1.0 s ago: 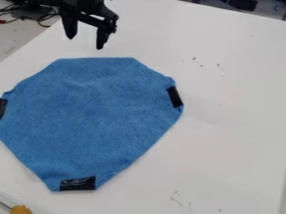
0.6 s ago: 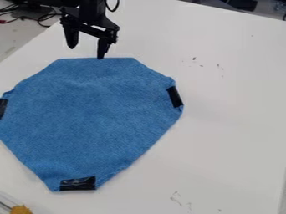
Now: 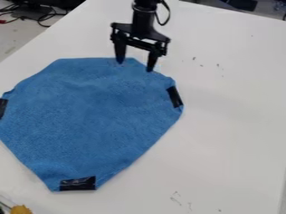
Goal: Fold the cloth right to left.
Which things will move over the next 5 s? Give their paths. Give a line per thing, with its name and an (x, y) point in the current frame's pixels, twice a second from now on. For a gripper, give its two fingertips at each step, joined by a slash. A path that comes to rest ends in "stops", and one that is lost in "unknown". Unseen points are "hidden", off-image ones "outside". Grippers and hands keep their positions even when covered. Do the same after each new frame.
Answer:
blue cloth: (86, 116) (86, 116) (87, 116) (87, 115) (89, 115) (87, 116) (80, 118) (71, 120) (64, 121) (63, 124) (63, 125)
black robot gripper: (120, 63)/(149, 72) (145, 74)/(175, 80) (151, 82)/(179, 86) (158, 89)/(183, 92) (164, 90)/(177, 92) (158, 82)/(166, 84) (121, 74)/(129, 74) (77, 84)/(85, 83) (40, 102)/(48, 100) (33, 117)/(42, 114) (16, 121)/(42, 113)

